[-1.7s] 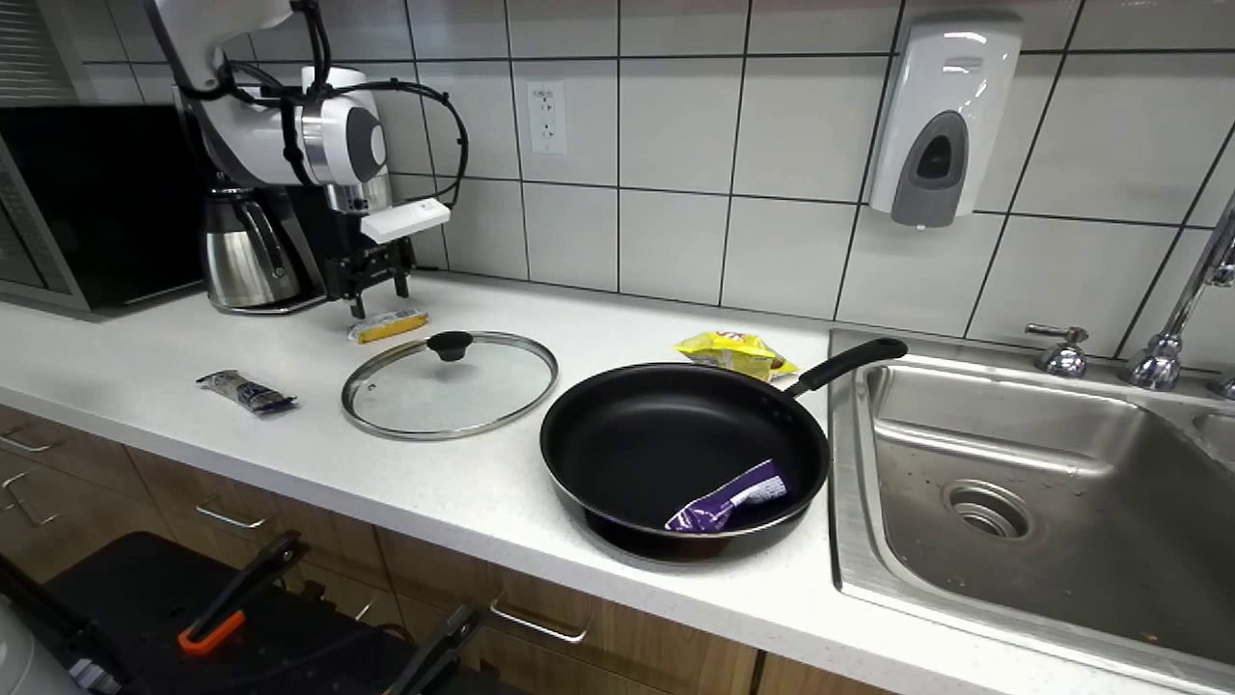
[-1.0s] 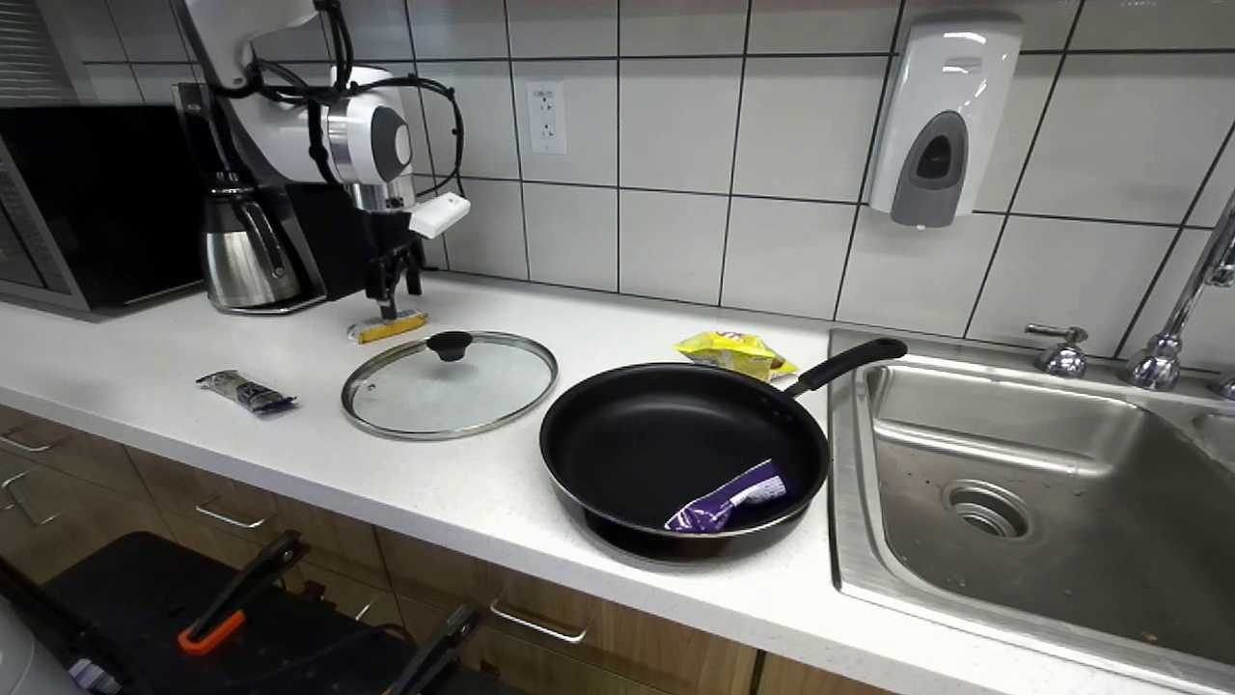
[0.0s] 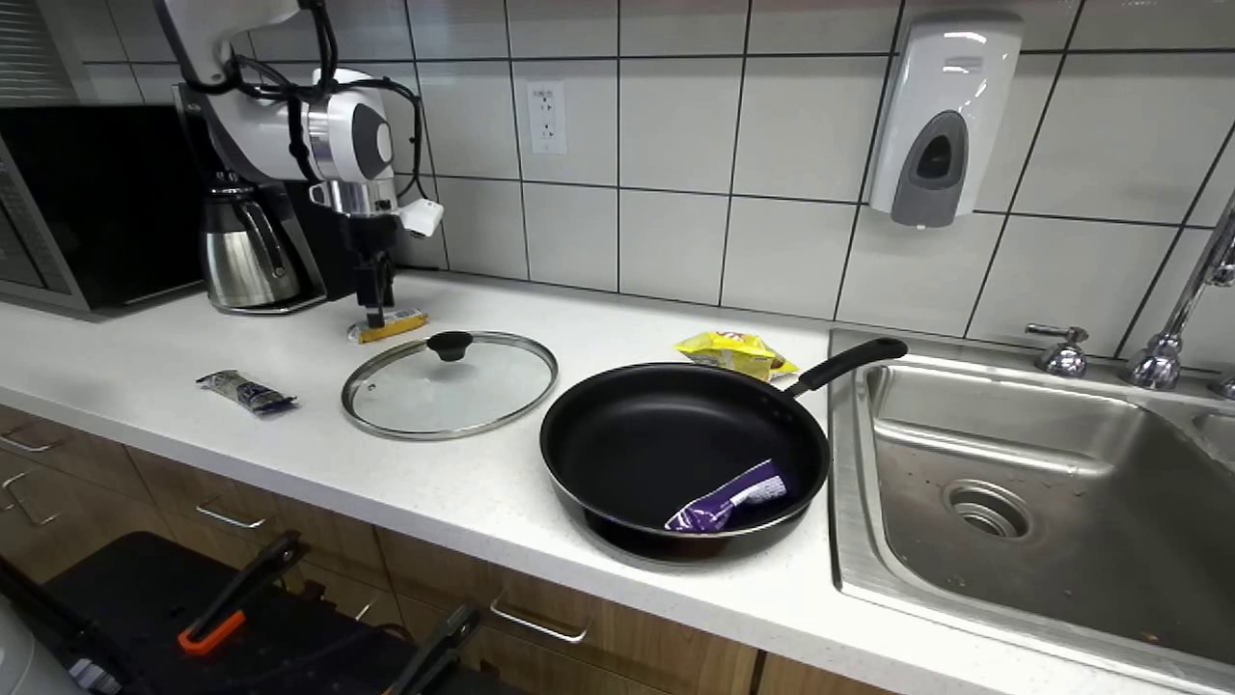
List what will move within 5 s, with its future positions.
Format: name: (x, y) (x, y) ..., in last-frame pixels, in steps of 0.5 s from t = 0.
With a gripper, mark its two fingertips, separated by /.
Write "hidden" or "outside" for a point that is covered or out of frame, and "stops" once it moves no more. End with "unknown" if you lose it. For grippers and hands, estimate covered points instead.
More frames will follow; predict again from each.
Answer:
orange snack bar: (388, 326) (388, 326) (388, 326) (388, 326) (389, 328) (394, 321) (400, 299) (415, 284) (420, 287) (425, 291) (434, 299)
gripper: (386, 307)/(380, 326) (383, 310)/(379, 328) (385, 313)/(382, 332) (386, 317)/(384, 335) (386, 327)/(385, 336) (390, 319)/(387, 327) (399, 296)/(390, 305) (419, 282)/(403, 290) (437, 279)/(415, 285) (449, 282)/(422, 287) (448, 295)/(419, 299)

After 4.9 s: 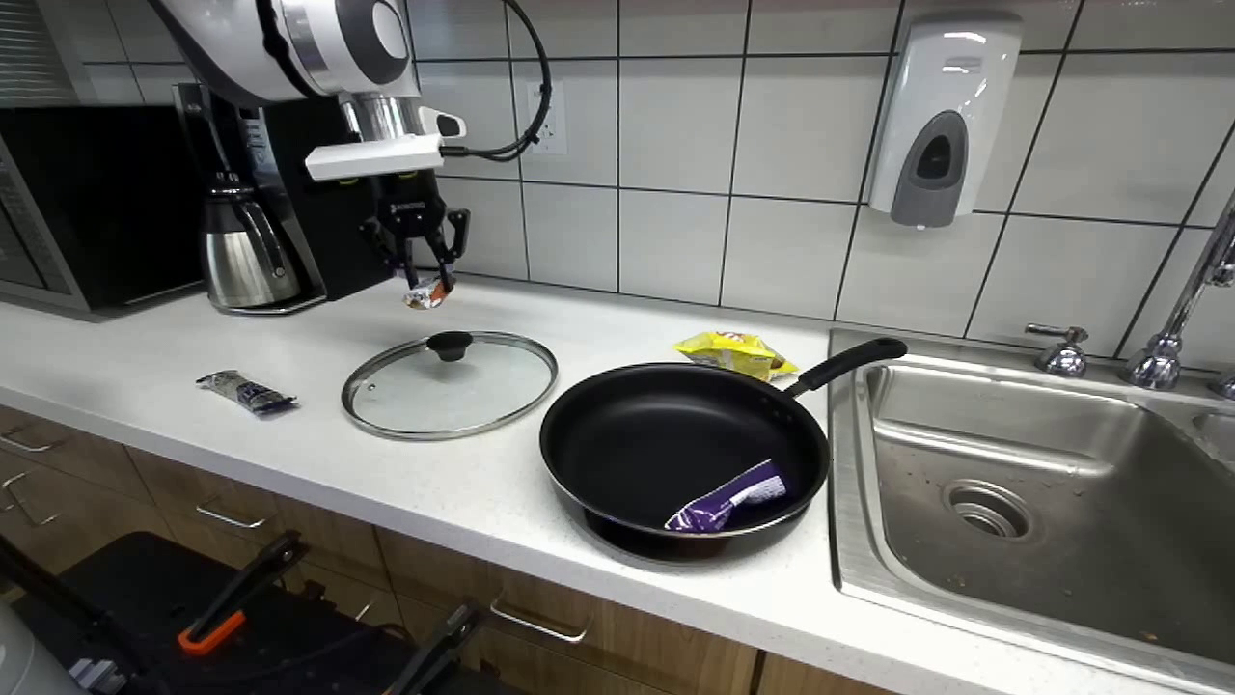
orange snack bar: (428, 293) (451, 315) (473, 336) (528, 353) (587, 370) (636, 394) (643, 415) (637, 451) stops
gripper: (449, 290)/(420, 294) (463, 311)/(433, 314) (499, 334)/(467, 336) (551, 349)/(519, 351) (617, 367)/(582, 368) (664, 387)/(630, 387) (672, 402)/(633, 401) (667, 348)/(597, 355) (577, 290)/(516, 304) (514, 272)/(454, 289) (461, 253)/(401, 272)

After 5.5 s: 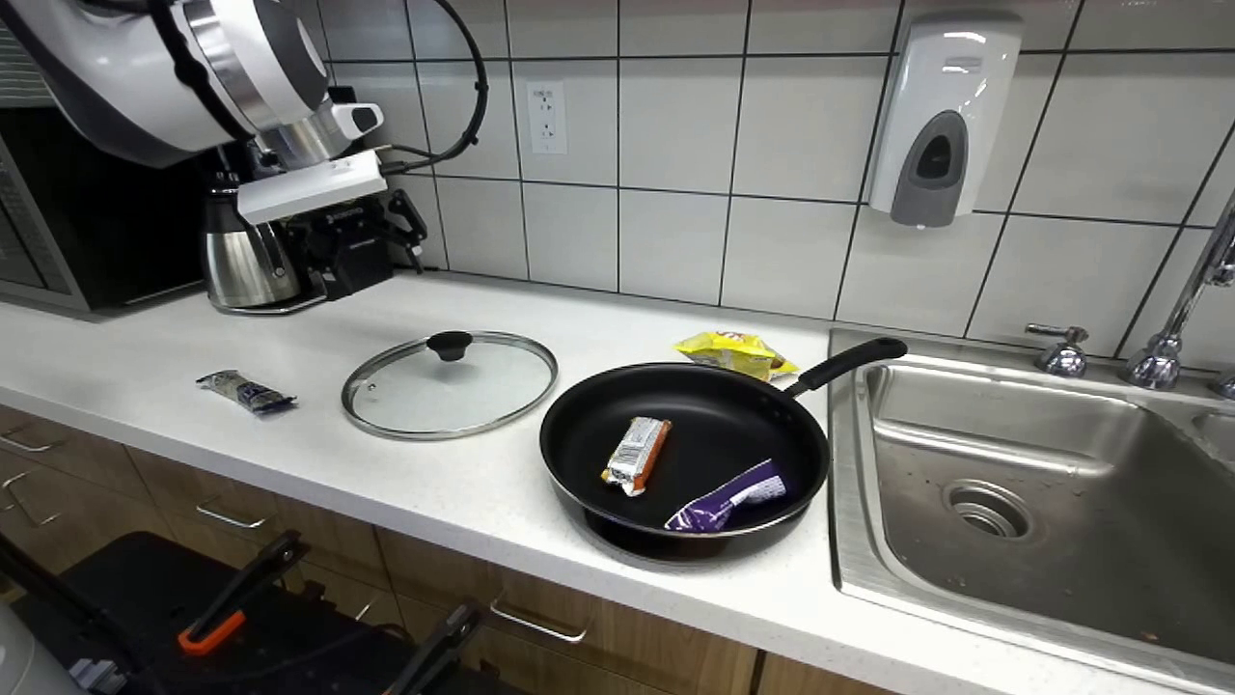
dark blue nut bar: (247, 392) (247, 392) (247, 392) (247, 392) (247, 392) (247, 392) (247, 392) (247, 392) (258, 391) (295, 367) (347, 329)
gripper: (417, 269)/(353, 291) (372, 275)/(305, 296) (350, 306)/(278, 325) (338, 321)/(265, 340) (318, 327)/(243, 347) (317, 352)/(241, 371) (303, 365)/(227, 383) (295, 376)/(218, 394) (289, 385)/(229, 399) (296, 383)/(278, 387) (352, 338)/(339, 342)

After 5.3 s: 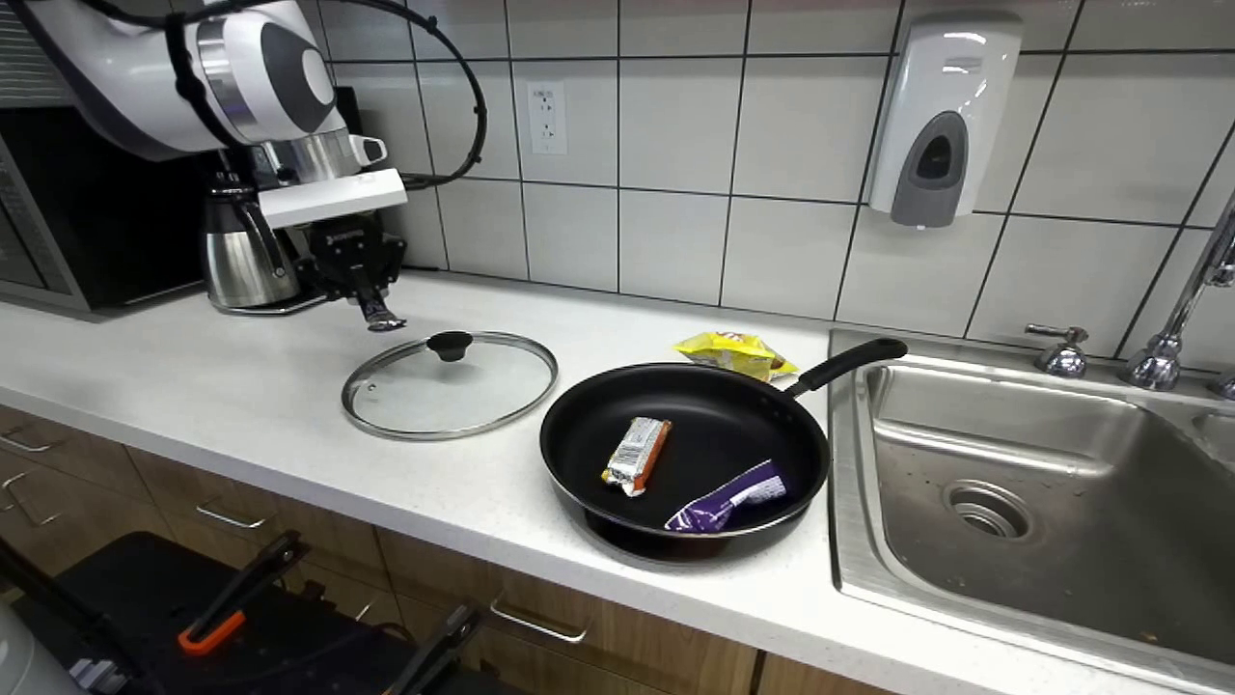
dark blue nut bar: (374, 309) (414, 305) (454, 300) (491, 319) (562, 340) (621, 359) (672, 376) (699, 394) (681, 414) (679, 435) (677, 454)
gripper: (383, 313)/(371, 317) (434, 291)/(421, 295) (468, 297)/(455, 301) (503, 327)/(489, 330) (571, 351)/(556, 353) (639, 368)/(624, 370) (687, 376)/(672, 378) (712, 403)/(697, 403) (687, 420)/(674, 420) (688, 398)/(639, 399) (633, 307)/(566, 317)

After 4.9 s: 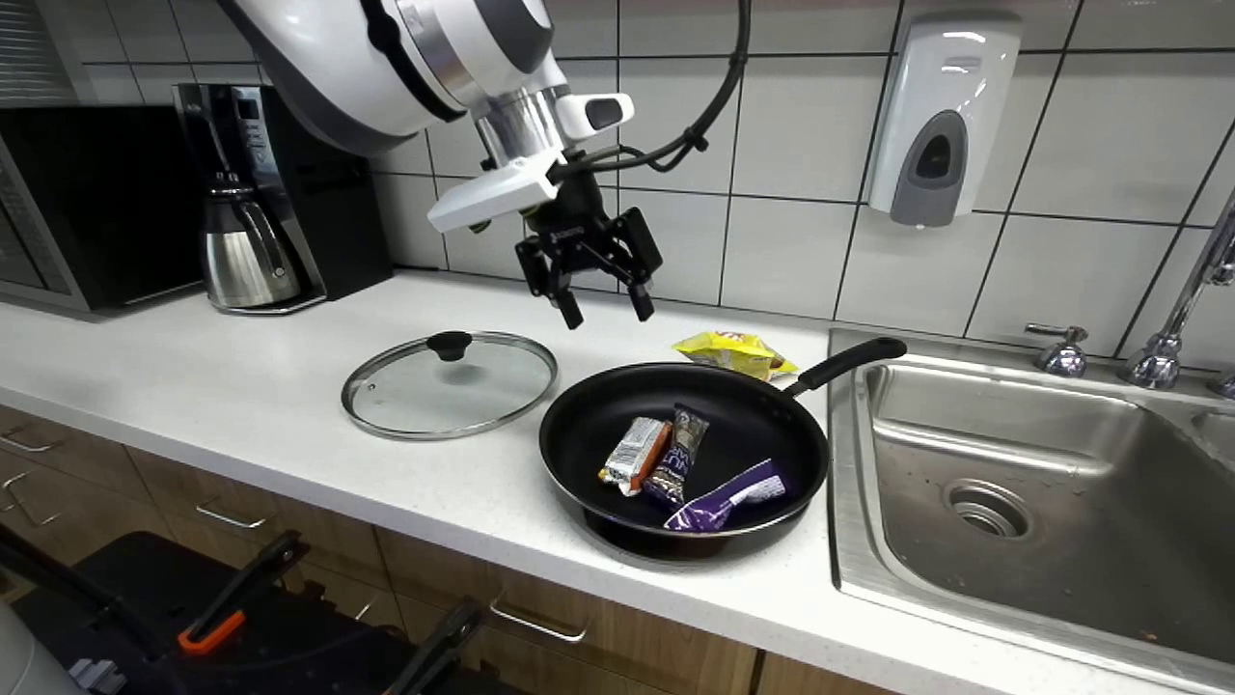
gripper: (644, 315)/(577, 326) (580, 290)/(517, 291) (557, 287)/(495, 284) (557, 288)/(495, 284) (557, 288)/(495, 284) (528, 302)/(466, 296) (510, 309)/(449, 300) (493, 321)/(430, 314) (474, 327)/(410, 322) (490, 334)/(425, 332) (487, 350)/(422, 348)

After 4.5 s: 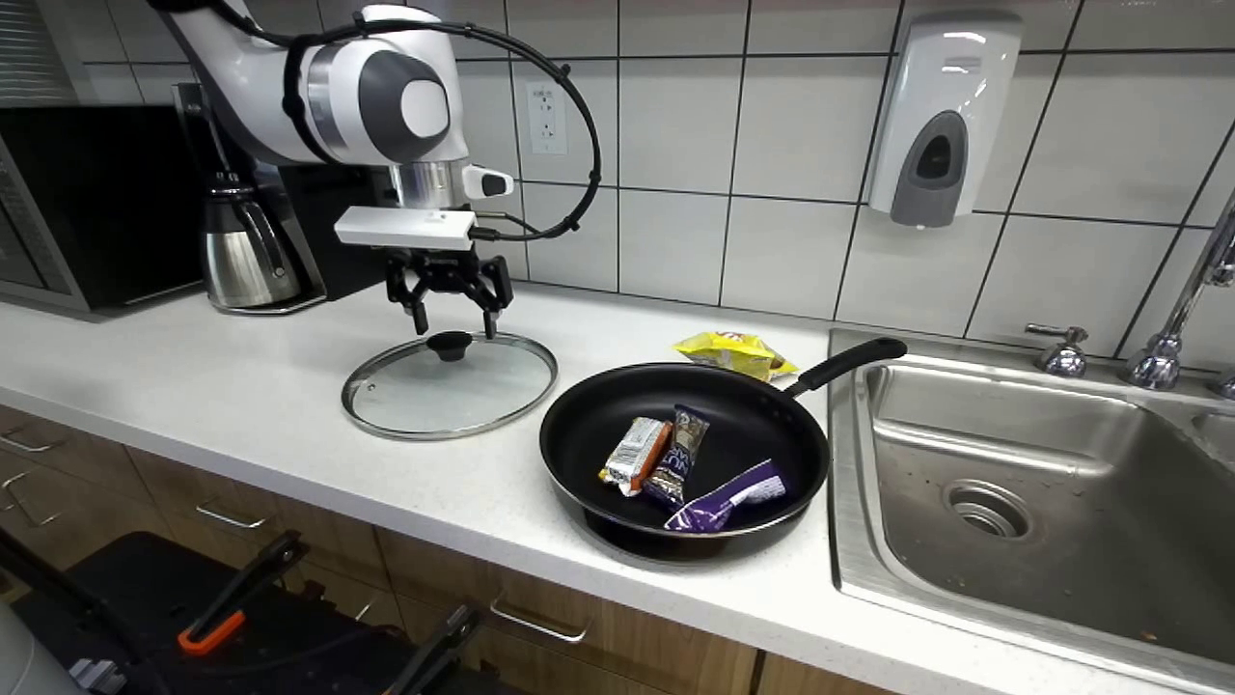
glass lid with black knob: (450, 382) (450, 382) (450, 382) (450, 382) (450, 381) (454, 374) (465, 353) (477, 332) (499, 334) (532, 354) (573, 374)
gripper: (489, 335)/(425, 333) (486, 351)/(422, 349) (487, 353)/(422, 350) (487, 344)/(423, 341) (472, 348)/(429, 347) (475, 336)/(431, 335) (474, 297)/(429, 296) (491, 281)/(444, 280) (524, 292)/(474, 287) (558, 308)/(507, 299) (597, 327)/(545, 313)

